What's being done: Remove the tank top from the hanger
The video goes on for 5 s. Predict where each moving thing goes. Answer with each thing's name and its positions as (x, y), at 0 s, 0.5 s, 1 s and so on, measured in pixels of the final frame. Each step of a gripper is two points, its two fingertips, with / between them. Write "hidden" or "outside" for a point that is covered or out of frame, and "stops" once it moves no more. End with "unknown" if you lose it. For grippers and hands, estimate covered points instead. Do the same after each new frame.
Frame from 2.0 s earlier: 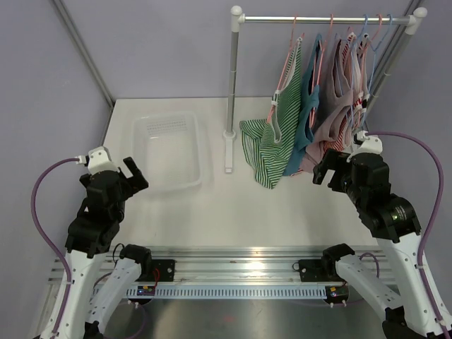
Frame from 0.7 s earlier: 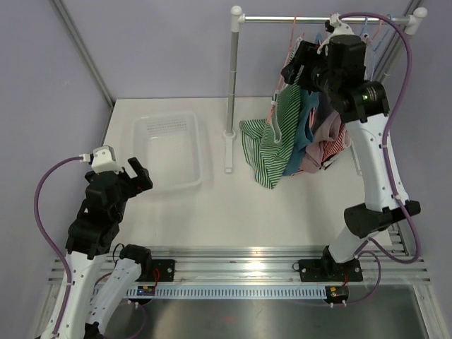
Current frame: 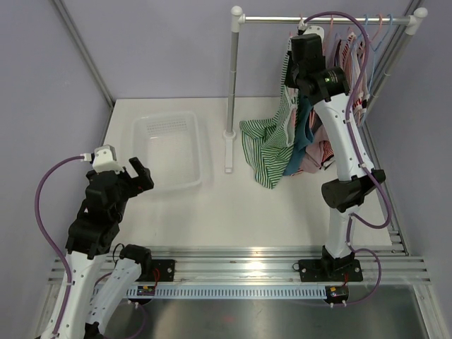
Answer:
green and white striped tank top: (273, 129) (273, 129) (276, 127) (281, 158) (281, 181) (278, 184) (267, 185) (262, 206) (250, 208) (245, 208) (245, 208)
pink hanger: (294, 78) (297, 78) (302, 82) (305, 128) (310, 156) (301, 165) (289, 164) (283, 132) (323, 93) (307, 88) (286, 68)
robot's left gripper: (121, 178)/(148, 169) (121, 178)/(148, 169) (136, 169)/(163, 164) (205, 125)/(233, 134) (247, 115)/(272, 130) (258, 121)/(258, 121) (206, 114)/(206, 114) (228, 156)/(228, 156) (224, 179)/(227, 180) (198, 172)/(222, 183) (178, 180)/(203, 190)
robot's right gripper: (293, 78)/(295, 78) (296, 75)/(296, 75) (299, 79)/(299, 79) (306, 136)/(306, 136) (310, 165)/(310, 165) (310, 171)/(310, 171) (297, 178)/(297, 178) (286, 156)/(286, 156) (313, 111)/(313, 111) (304, 102)/(304, 102) (282, 69)/(282, 69)

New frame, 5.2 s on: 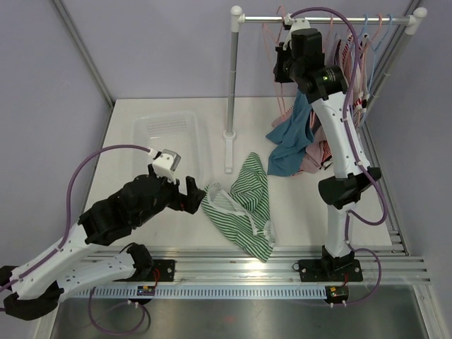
green and white striped tank top: (245, 208) (245, 208) (250, 210) (255, 212) (229, 190) (185, 152) (163, 143) (167, 157) stops
robot's left gripper: (180, 183)/(205, 192) (204, 187)/(227, 199) (230, 201)/(251, 214) (255, 223)/(256, 224) (244, 206)/(245, 206) (178, 138)/(178, 138) (150, 123)/(151, 123) (142, 135)/(167, 127) (151, 163)/(177, 162) (150, 175)/(175, 175) (154, 175)/(179, 176)
robot's right gripper: (276, 71)/(276, 71) (268, 80)/(285, 79) (290, 119)/(316, 112) (293, 179)/(310, 158) (297, 183)/(315, 163) (301, 172)/(322, 158) (299, 165)/(321, 154) (304, 132)/(331, 130) (305, 91)/(328, 93) (315, 71)/(326, 73) (318, 71)/(318, 71)

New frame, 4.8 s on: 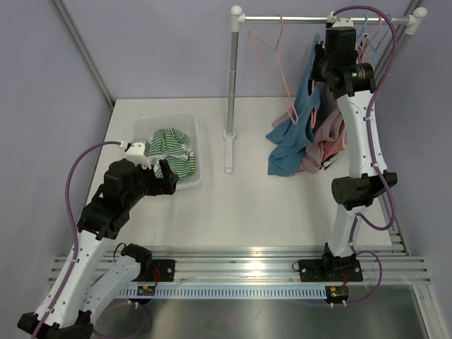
blue tank top: (298, 121) (299, 117) (304, 127) (305, 168) (305, 195) (302, 199) (277, 191) (264, 206) (261, 220) stops
pink hanger: (320, 74) (323, 69) (328, 95) (331, 150) (330, 183) (322, 185) (301, 177) (311, 136) (335, 110) (334, 105) (310, 78)
robot's left gripper: (152, 175)/(177, 176) (155, 175)/(180, 177) (167, 167)/(191, 171) (221, 126)/(249, 141) (267, 129)/(292, 148) (273, 137)/(273, 137) (208, 117)/(208, 117) (250, 179)/(250, 179) (236, 180)/(242, 184) (202, 173)/(228, 184) (189, 179)/(215, 191)
robot's right gripper: (318, 71)/(318, 71) (323, 65)/(323, 65) (329, 96)/(329, 96) (336, 162)/(336, 162) (328, 182)/(328, 182) (322, 183)/(322, 183) (306, 185)/(306, 185) (303, 147)/(303, 147) (342, 124)/(342, 124) (331, 103)/(331, 103) (310, 72)/(310, 72)

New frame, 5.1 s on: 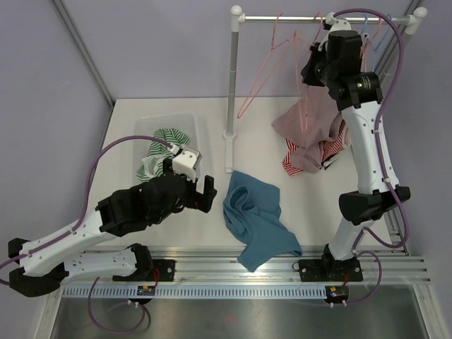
blue tank top: (259, 220) (259, 220) (259, 220) (259, 220) (252, 212) (245, 203) (201, 153) (168, 140) (167, 144) stops
pink hanger: (306, 74) (294, 66) (296, 69) (292, 69) (291, 69) (290, 69) (295, 69) (290, 69) stops
robot's left gripper: (189, 179)/(215, 191) (194, 182)/(220, 194) (210, 186)/(234, 198) (236, 203)/(257, 217) (254, 219)/(257, 221) (242, 206)/(243, 207) (185, 147)/(188, 147) (151, 121)/(155, 120) (138, 127)/(165, 121) (150, 170)/(177, 170) (157, 179)/(183, 181)
robot's right gripper: (304, 73)/(304, 73) (292, 67)/(292, 67) (286, 72)/(293, 73) (297, 95)/(326, 95) (305, 138)/(331, 132) (303, 149)/(328, 143) (303, 152)/(328, 146) (300, 152)/(325, 147) (311, 131)/(340, 132) (324, 101)/(355, 104) (334, 77)/(359, 79)

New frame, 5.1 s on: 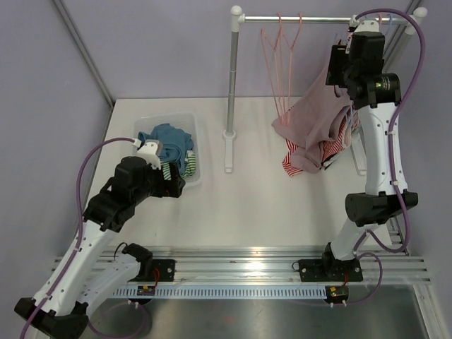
mauve tank top: (317, 119) (316, 117) (316, 117) (316, 119) (314, 146) (310, 185) (309, 197) (306, 198) (304, 198) (298, 192) (273, 183)
light blue hanger: (347, 74) (345, 71) (342, 73) (341, 84) (338, 121) (332, 166) (328, 180) (327, 182) (322, 179) (313, 175) (291, 163)
robot's left gripper: (159, 179)/(184, 181) (163, 180)/(187, 183) (164, 179)/(188, 183) (163, 174)/(188, 178) (189, 128)/(216, 139) (259, 131)/(285, 154) (266, 128)/(282, 141) (260, 126)/(278, 140) (268, 132)/(287, 148) (267, 131)/(267, 131) (198, 115)/(198, 115)
robot's right gripper: (334, 75)/(357, 76) (344, 74)/(344, 74) (342, 67)/(342, 67) (342, 83)/(342, 83) (337, 127)/(337, 127) (335, 173)/(335, 173) (326, 185)/(326, 185) (325, 187)/(325, 187) (320, 183)/(320, 183) (318, 183)/(318, 183) (298, 186)/(298, 186)

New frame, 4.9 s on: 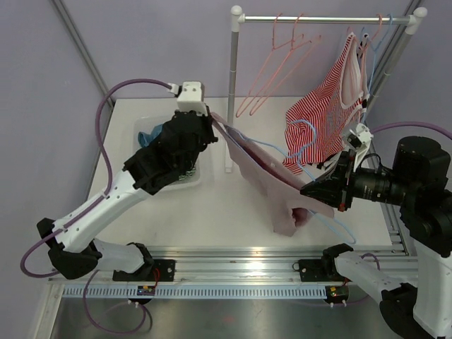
mauve tank top: (275, 177) (266, 205) (273, 208) (251, 209) (247, 210) (246, 210) (246, 210) (246, 210) (246, 210) (247, 211) (250, 212)
pink hanger: (286, 66) (288, 66) (287, 66) (287, 67) (289, 68) (290, 69) (291, 69) (288, 69) (280, 69) (275, 68) (273, 67)
light blue hanger: (295, 173) (279, 134) (340, 105) (373, 99) (346, 88) (323, 76) (313, 63) (300, 64) (293, 68) (288, 68) (283, 66)
robot's left gripper: (210, 116)/(210, 116) (226, 147)/(226, 147) (230, 180)/(230, 180) (209, 179)/(209, 179) (189, 171)/(215, 179) (175, 178)/(201, 188) (174, 181)/(200, 191) (193, 186)/(217, 197) (220, 193)/(242, 206) (236, 206)/(256, 221) (248, 215)/(257, 221)
robot's right gripper: (301, 188)/(301, 188) (288, 168)/(288, 168) (323, 127)/(323, 127) (354, 116)/(354, 116) (336, 107)/(336, 107) (323, 70)/(323, 70) (309, 67)/(309, 67) (299, 72)/(299, 72) (287, 77)/(289, 76) (301, 93)/(330, 91) (318, 120)/(348, 111)

